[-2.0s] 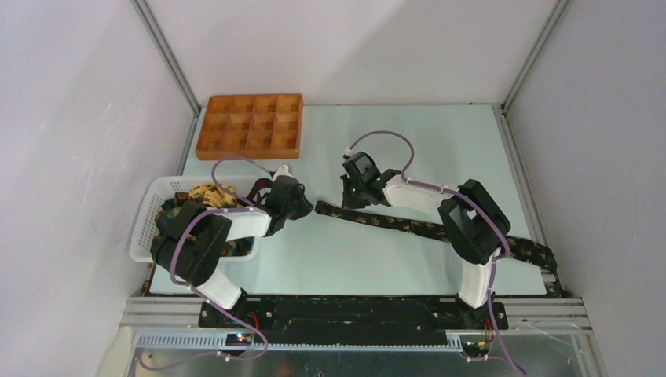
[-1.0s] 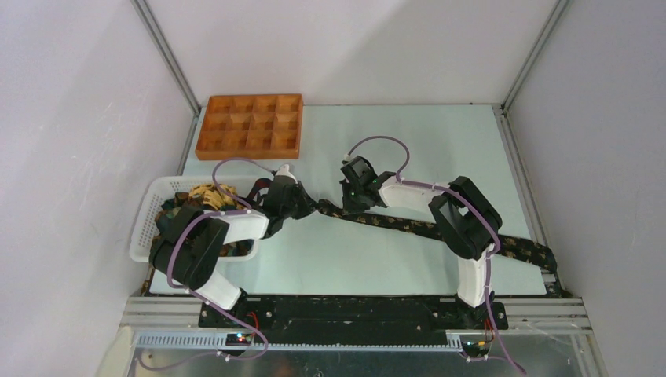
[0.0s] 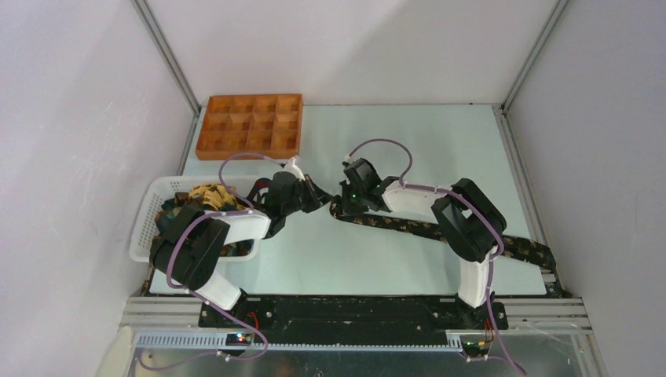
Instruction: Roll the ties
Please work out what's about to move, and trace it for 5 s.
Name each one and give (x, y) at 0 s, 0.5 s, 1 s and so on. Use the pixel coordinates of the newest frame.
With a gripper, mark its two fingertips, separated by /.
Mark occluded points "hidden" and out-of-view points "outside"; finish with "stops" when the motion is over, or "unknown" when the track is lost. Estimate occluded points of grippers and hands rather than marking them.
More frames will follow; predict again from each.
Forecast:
robot's left gripper: (333, 197)/(333, 197) (333, 197)/(333, 197) (333, 197)/(333, 197) (331, 200)/(331, 200) (330, 202)/(330, 202) (336, 205)/(336, 205) (340, 207)/(340, 207) (340, 209)/(340, 209) stops
robot's right gripper: (341, 213)/(341, 213) (344, 206)/(344, 206) (339, 207)/(339, 207) (335, 209)/(335, 209) (343, 208)/(343, 208) (347, 197)/(347, 197) (345, 208)/(345, 208) (347, 214)/(347, 214) stops

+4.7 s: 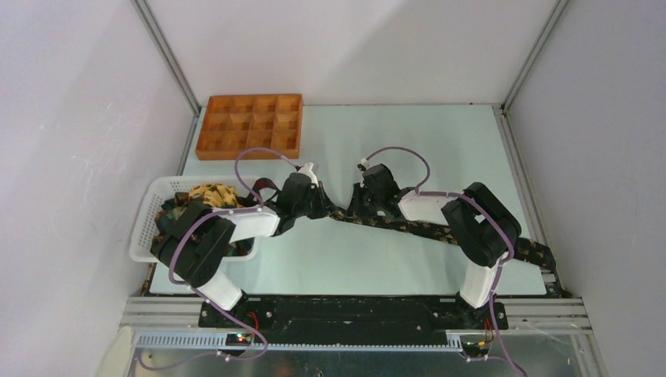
robot's left gripper: (337, 208)/(337, 208) (339, 210)/(339, 210) (335, 212)/(335, 212) (328, 217)/(328, 217) (325, 213)/(325, 213) (318, 200)/(318, 200) (310, 199)/(310, 199) (312, 202)/(312, 202) stops
robot's right gripper: (346, 215)/(346, 215) (346, 215)/(346, 215) (346, 215)/(346, 215) (350, 213)/(350, 213) (349, 203)/(350, 202) (341, 211)/(341, 211) (337, 217)/(337, 217) (337, 219)/(337, 219) (335, 215)/(335, 215) (334, 207)/(334, 207) (334, 209)/(334, 209)

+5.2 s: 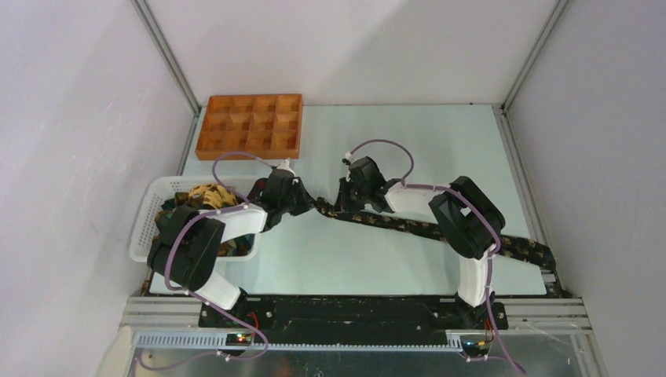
robot's left gripper: (317, 203)/(317, 203) (324, 204)/(324, 204) (329, 205)/(329, 205) (330, 205)/(330, 205) (334, 204)/(334, 204) (334, 204)/(334, 204) (334, 204)/(334, 204) (326, 207)/(338, 204) (326, 212)/(339, 208) (335, 213)/(338, 212) (333, 212)/(335, 212)
robot's right gripper: (334, 210)/(334, 210) (332, 211)/(332, 211) (335, 208)/(335, 208) (343, 197)/(343, 197) (342, 200)/(342, 200) (342, 205)/(342, 205) (344, 212)/(344, 212) (345, 213)/(345, 213) (346, 213)/(346, 213) (346, 213)/(346, 213) (348, 203)/(348, 203)

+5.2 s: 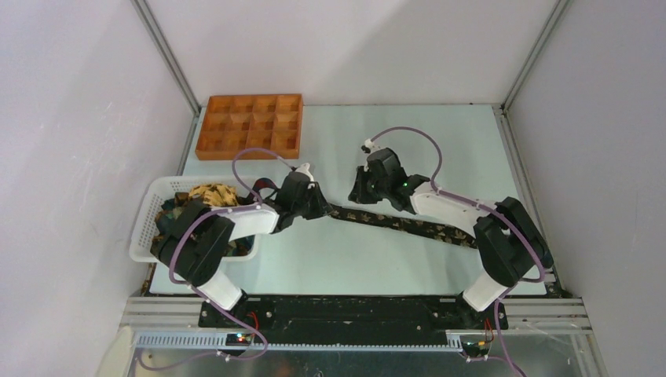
robot's left gripper: (330, 209)/(332, 209) (326, 199)/(328, 199) (325, 201)/(327, 202) (328, 202)/(329, 203) (333, 205)/(334, 206) (337, 206)/(338, 207) (338, 209)/(342, 212) (340, 210)/(347, 215) (344, 208)/(353, 214) stops
robot's right gripper: (351, 197)/(351, 197) (362, 203)/(363, 203) (379, 200)/(380, 200) (396, 192)/(397, 193) (398, 193)/(400, 193) stops

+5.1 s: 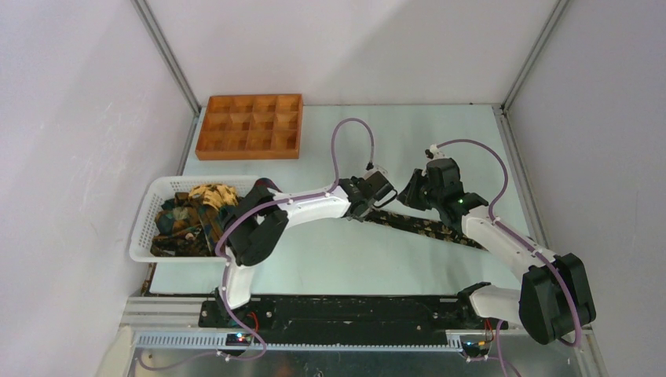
dark floral tie: (445, 232) (443, 232) (440, 231) (437, 230) (436, 229) (436, 229) (436, 229) (436, 229) (435, 229) (428, 226) (424, 223)
robot's left gripper: (344, 204)/(355, 210) (344, 201)/(356, 207) (313, 180)/(331, 183) (313, 196)/(329, 194) (319, 198)/(334, 196) (321, 202)/(336, 199) (327, 204)/(341, 202) (331, 207)/(342, 205) (336, 206)/(339, 205) (330, 195)/(334, 195) (321, 193)/(326, 193)
robot's right gripper: (399, 197)/(401, 197) (399, 197)/(401, 197) (385, 199)/(387, 200) (345, 200)/(347, 200) (343, 205)/(344, 205) (345, 210)/(346, 210) (348, 210)/(348, 210) (349, 210)/(350, 210) (350, 210)/(350, 210) (368, 185)/(368, 185) (389, 193)/(389, 194)

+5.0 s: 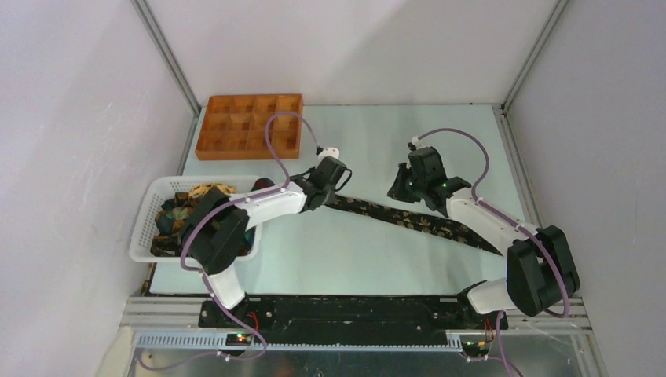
robot's left gripper: (322, 192)/(326, 193) (320, 189)/(323, 191) (321, 191)/(326, 193) (327, 194)/(335, 199) (333, 197)/(344, 203) (338, 201)/(350, 208) (341, 203)/(355, 211) (343, 198)/(358, 206) (341, 187)/(358, 194) (269, 178)/(288, 172) (259, 186)/(278, 177)
robot's right gripper: (389, 194)/(389, 194) (389, 195)/(390, 195) (389, 195)/(390, 195) (388, 195)/(389, 195) (387, 195)/(388, 195) (387, 195)/(388, 195) (387, 195)/(388, 195) (387, 193)/(389, 193) (386, 190)/(394, 191) (341, 188)/(363, 177) (322, 204)/(336, 182)

